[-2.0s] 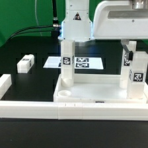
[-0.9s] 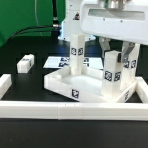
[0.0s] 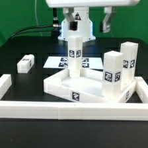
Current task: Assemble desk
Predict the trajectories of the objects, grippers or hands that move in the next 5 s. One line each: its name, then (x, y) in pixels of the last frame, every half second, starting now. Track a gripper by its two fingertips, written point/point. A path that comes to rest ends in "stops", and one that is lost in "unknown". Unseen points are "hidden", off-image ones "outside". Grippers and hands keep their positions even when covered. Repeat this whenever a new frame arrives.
gripper: (75, 30)/(101, 31) (77, 31)/(104, 32) (42, 39)/(68, 41) (24, 43)/(49, 44) (13, 51)/(34, 54) (15, 55)/(34, 57) (17, 57)/(34, 59) (17, 57)/(35, 58) (12, 60)/(32, 61) (14, 60)/(34, 60) (12, 63)/(31, 64)

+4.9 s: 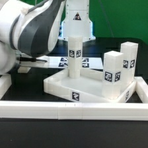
white table leg: (26, 64) (26, 64) (25, 62) (27, 56) (28, 53) (30, 50) (33, 48) (41, 51) (51, 52) (53, 52) (54, 53)
gripper: (12, 62)/(32, 63) (10, 64)/(29, 66) (16, 65)/(24, 65) (20, 54)/(29, 55) (21, 49)/(30, 49) (23, 42)/(32, 44) (24, 43)/(34, 45) (34, 42)/(43, 43) (46, 39)/(56, 40) (48, 36)/(59, 37) (49, 39)/(60, 40)

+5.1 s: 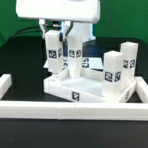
white table leg: (55, 53) (53, 57) (53, 60) (53, 61) (53, 61) (53, 61) (53, 61) (53, 61) (52, 61) (53, 61) (55, 62)
gripper: (49, 40)/(60, 41) (48, 44)/(59, 45) (49, 46)/(59, 48) (46, 47)/(62, 49) (40, 39)/(65, 42) (37, 37)/(63, 39) (38, 42)/(63, 43) (37, 46)/(61, 48) (44, 46)/(55, 47) (47, 46)/(55, 48) (50, 46)/(52, 49)

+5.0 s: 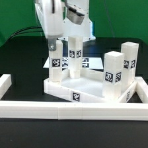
gripper: (50, 46)/(52, 49) (51, 46)/(49, 50) (49, 44)/(55, 51) (45, 45)/(62, 50) (41, 48)/(67, 50) (46, 49)/(61, 49) (48, 48)/(59, 49) (49, 48)/(56, 50) (51, 48)/(53, 51) (53, 48)/(48, 51) (56, 48)/(48, 53)

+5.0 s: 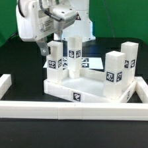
gripper: (56, 48)/(48, 53) (53, 48)/(55, 55) (47, 48)/(62, 54) (43, 49)/(65, 53) (40, 50)/(66, 52) (48, 51)/(59, 51) (47, 50)/(56, 52) (49, 50)/(51, 53) (50, 49)/(50, 54) (47, 49)/(60, 55) (42, 50)/(64, 54)

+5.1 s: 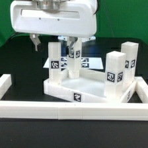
white table leg: (74, 54) (74, 54) (74, 54) (74, 54) (74, 54) (73, 54) (73, 54) (73, 54) (73, 54) (73, 54) (71, 54)
gripper: (42, 50)/(65, 54) (42, 53)/(68, 52) (47, 53)/(62, 52) (48, 52)/(60, 53) (49, 51)/(57, 53) (51, 51)/(56, 54) (50, 48)/(62, 55) (44, 49)/(67, 54) (40, 51)/(67, 51) (40, 52)/(65, 50) (47, 52)/(59, 51)

